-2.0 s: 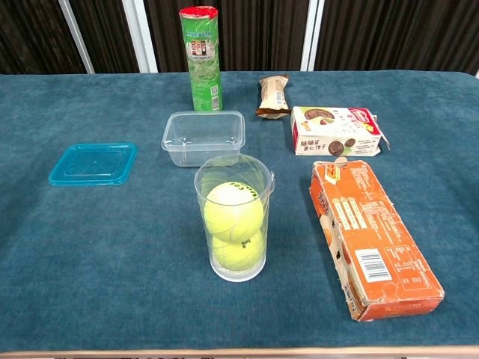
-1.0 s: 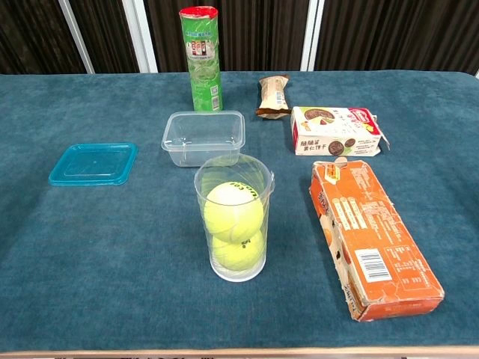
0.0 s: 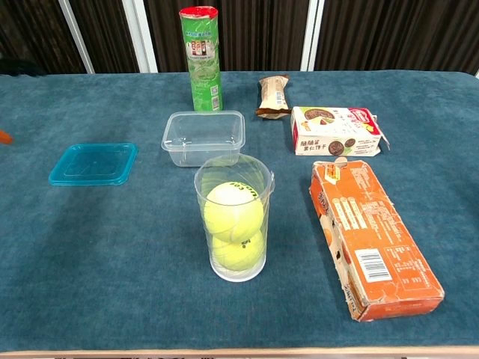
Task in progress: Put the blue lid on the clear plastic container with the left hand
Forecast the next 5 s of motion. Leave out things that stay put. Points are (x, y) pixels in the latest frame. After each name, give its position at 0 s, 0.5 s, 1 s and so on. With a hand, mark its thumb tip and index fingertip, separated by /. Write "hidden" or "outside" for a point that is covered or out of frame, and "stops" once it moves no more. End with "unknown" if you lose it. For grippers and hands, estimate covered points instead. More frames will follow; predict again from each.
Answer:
blue plastic lid: (94, 164) (94, 164) (94, 164) (94, 164) (94, 164) (94, 164) (94, 164) (94, 164) (89, 163) (87, 146) (104, 98)
left robot hand: (10, 141)/(40, 76) (56, 168)/(83, 109) (73, 179)/(97, 125) (81, 186)/(104, 136) (82, 188)/(106, 139) (84, 189)/(107, 142) (85, 190)/(108, 143) (85, 190)/(108, 143) (82, 189)/(102, 142) (79, 172)/(100, 125) (98, 124)/(117, 77)

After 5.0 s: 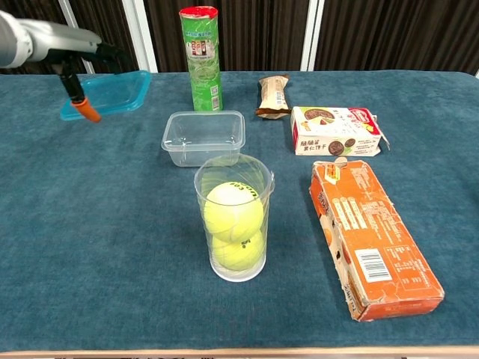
blue plastic lid: (106, 95) (160, 88) (191, 110) (199, 119) (199, 122) (200, 124) stops
left robot hand: (99, 120)/(118, 73) (154, 111)/(168, 68) (186, 133)/(196, 91) (195, 143)/(204, 100) (195, 146)/(204, 104) (196, 149)/(206, 106) stops

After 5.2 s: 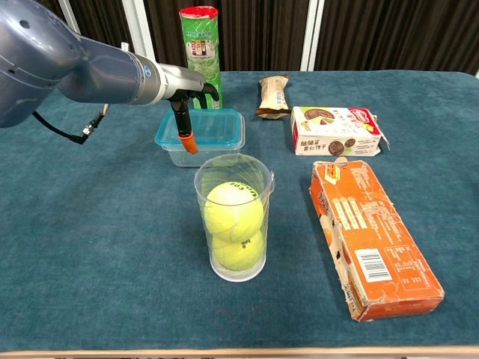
left robot hand: (195, 153)/(205, 108) (198, 152)/(207, 108) (201, 153)/(210, 108) (203, 153)/(211, 110) (203, 154)/(209, 111) (202, 155)/(207, 111) (198, 152)/(207, 108) (196, 152)/(208, 104) (187, 139)/(200, 94) (178, 112)/(182, 93) (173, 102)/(170, 98)

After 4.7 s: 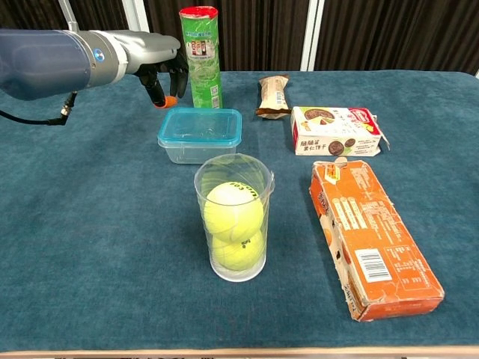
left robot hand: (176, 100)/(174, 96) (171, 104)/(168, 100) (169, 104)/(164, 100) (177, 104)/(173, 100) (185, 107)/(182, 103) (188, 112)/(184, 107) (187, 115)/(184, 111) (189, 115)/(185, 110) (199, 110)/(194, 105) (182, 121)/(176, 117) (179, 134)/(174, 130)

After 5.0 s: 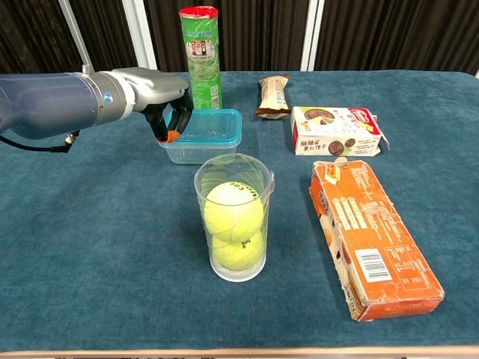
left robot hand: (179, 134)/(174, 130) (178, 140)/(172, 135) (182, 135)/(176, 130) (222, 111)/(216, 107) (234, 130)/(228, 126) (228, 133)/(222, 128) (225, 135)/(219, 130) (227, 139)/(221, 134) (229, 142)/(223, 136) stops

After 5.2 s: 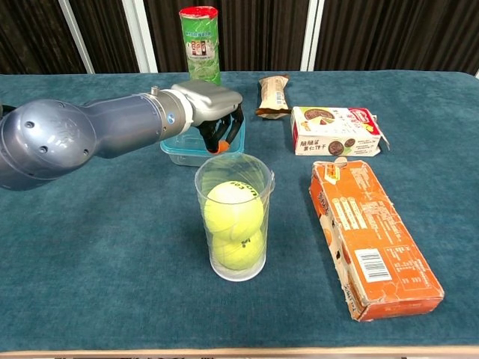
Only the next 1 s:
left robot hand: (228, 144)/(222, 138) (223, 109)/(227, 99) (128, 80)/(143, 45)

